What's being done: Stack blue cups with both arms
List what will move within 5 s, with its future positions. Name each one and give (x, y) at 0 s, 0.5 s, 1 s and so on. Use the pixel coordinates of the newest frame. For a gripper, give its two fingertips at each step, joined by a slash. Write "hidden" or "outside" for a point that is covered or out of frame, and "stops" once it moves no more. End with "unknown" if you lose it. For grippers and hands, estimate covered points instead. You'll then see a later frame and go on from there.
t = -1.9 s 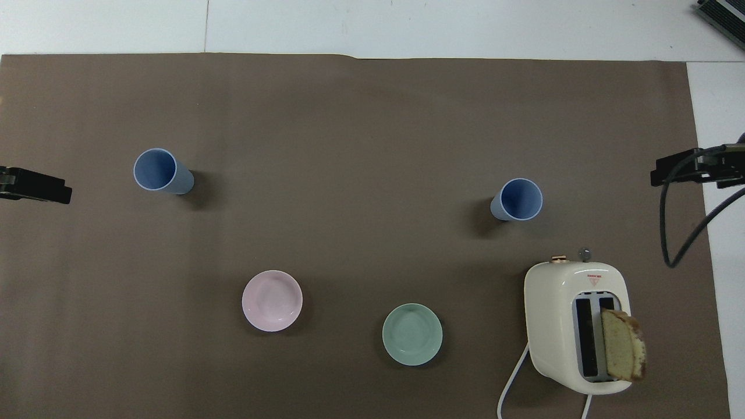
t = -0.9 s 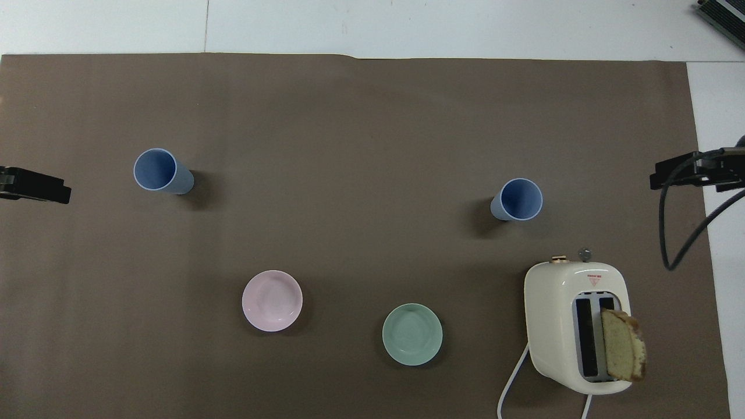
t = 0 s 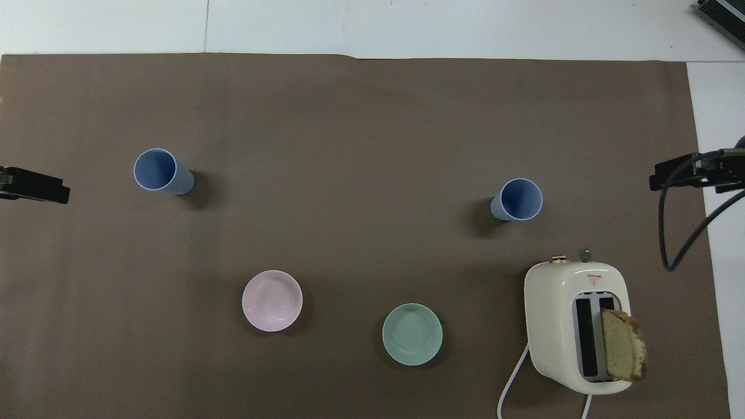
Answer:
robot's left gripper: (59, 194)/outside (59, 194)/outside (59, 194)/outside (58, 194)/outside (59, 194)/outside (60, 188)/outside (88, 172)/(26, 167) (123, 162)/(71, 158) (146, 166)/(101, 162) (147, 175)/(119, 174) (142, 174)/(139, 174)

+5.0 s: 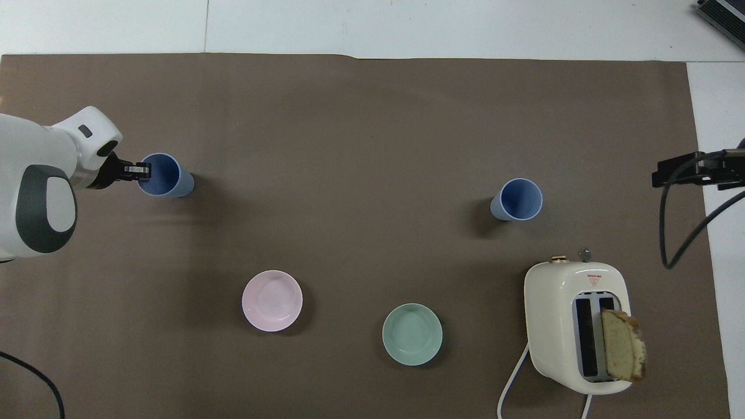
blue cup: (165, 176) (176, 175) (270, 189) (338, 225) stops
robot's left gripper: (142, 174)/(139, 174) (154, 172)/(151, 172) (250, 187)/(247, 187) (320, 222)/(318, 222) (330, 222)/(311, 222) (292, 199)/(244, 199) (147, 190)/(90, 184) (64, 184)/outside stops
robot's right gripper: (719, 182)/(658, 180) (718, 182)/(657, 180) (718, 182)/(656, 180) (718, 182)/(656, 180) (718, 184)/(657, 182) (696, 188)/(637, 187) (618, 202)/(569, 205) (571, 196)/(527, 199) (564, 194)/(522, 197) (543, 197)/(536, 197) (541, 187)/(539, 187)

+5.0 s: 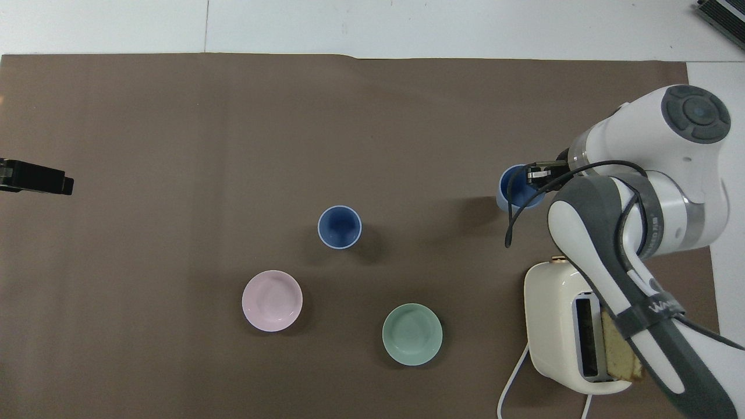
blue cup: (521, 189) (454, 186) (390, 194) (343, 213) (340, 219) (338, 221) stops
robot's right gripper: (541, 188)/(539, 188) (488, 178)/(485, 177) (406, 205)/(403, 205) (367, 217)/(364, 217) (366, 222)/(364, 222) (363, 222)/(360, 222) (381, 222)/(343, 219) (463, 170)/(414, 154) (567, 161)/(510, 146) (672, 155)/(610, 150) (657, 169)/(598, 166)

